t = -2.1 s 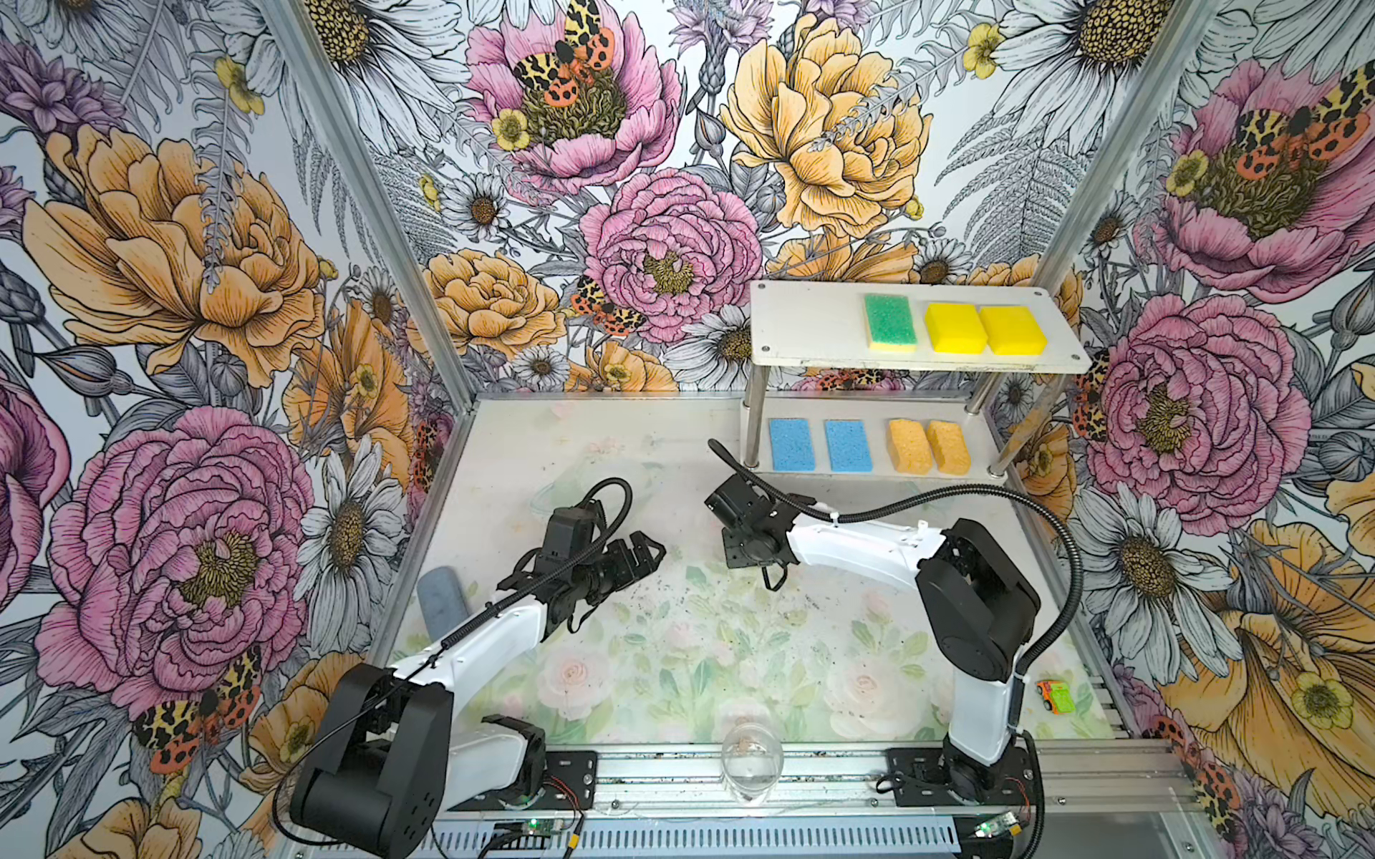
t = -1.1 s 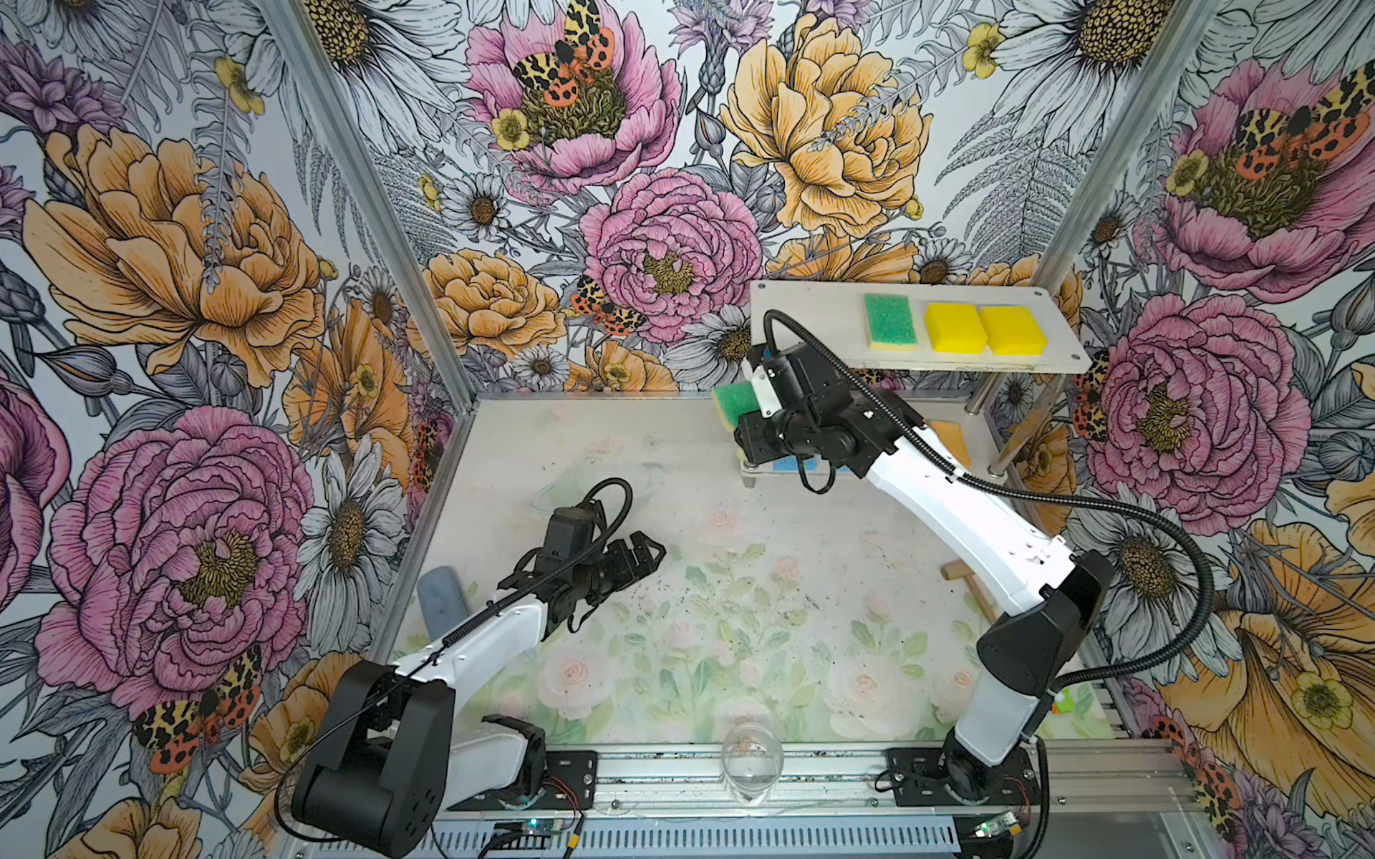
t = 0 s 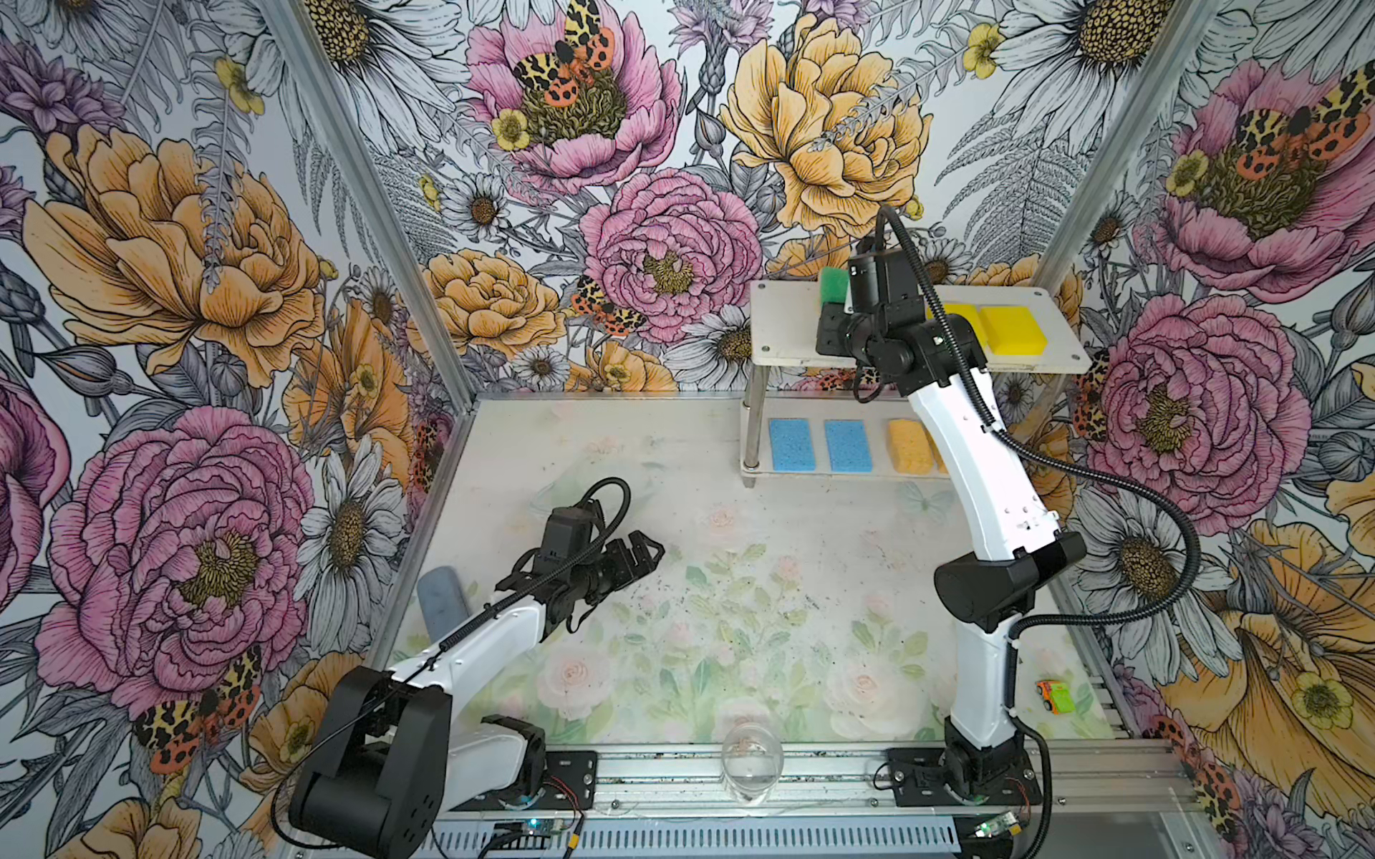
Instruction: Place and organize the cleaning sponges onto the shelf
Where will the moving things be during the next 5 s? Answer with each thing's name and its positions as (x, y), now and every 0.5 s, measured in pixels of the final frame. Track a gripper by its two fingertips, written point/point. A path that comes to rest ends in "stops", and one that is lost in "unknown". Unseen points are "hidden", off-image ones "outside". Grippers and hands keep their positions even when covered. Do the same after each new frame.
green and yellow sponge: (840, 299) (832, 303) (826, 305) (824, 307) (821, 313) stops

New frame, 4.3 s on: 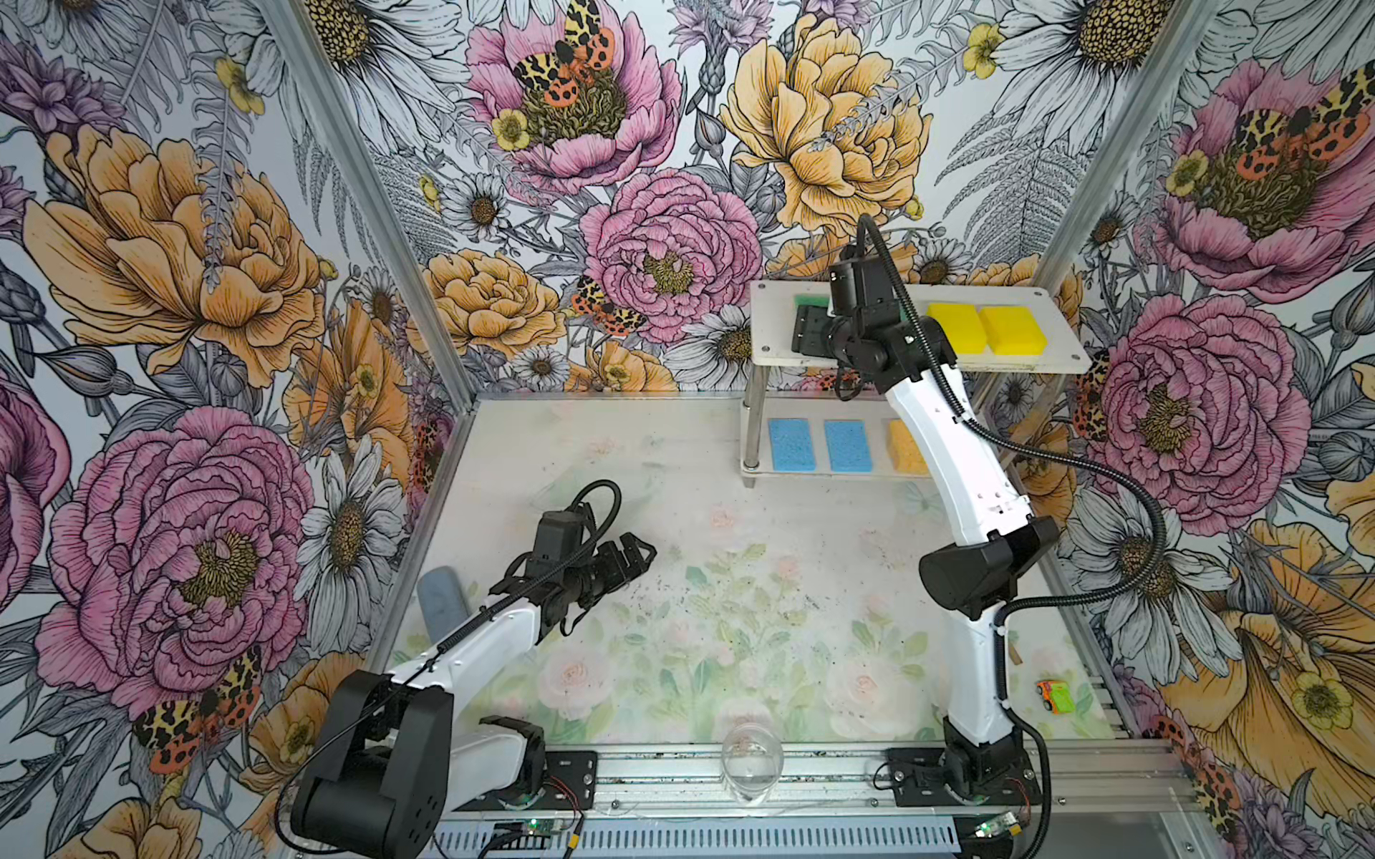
robot's left gripper: (616, 577)/(654, 551) (615, 574)/(653, 549) (615, 575)/(653, 550) (612, 532)/(652, 514) (572, 488)/(619, 478) (525, 488)/(577, 478) (492, 501)/(545, 485) (492, 506)/(545, 492) (499, 508)/(550, 497) (501, 504)/(551, 493) (502, 496)/(553, 488)
robot's right gripper: (802, 323)/(847, 329) (805, 321)/(852, 328) (812, 297)/(862, 305) (874, 317)/(937, 315) (907, 433)/(973, 427) (908, 454)/(968, 452) (896, 470)/(950, 468) (877, 498)/(926, 492) stops

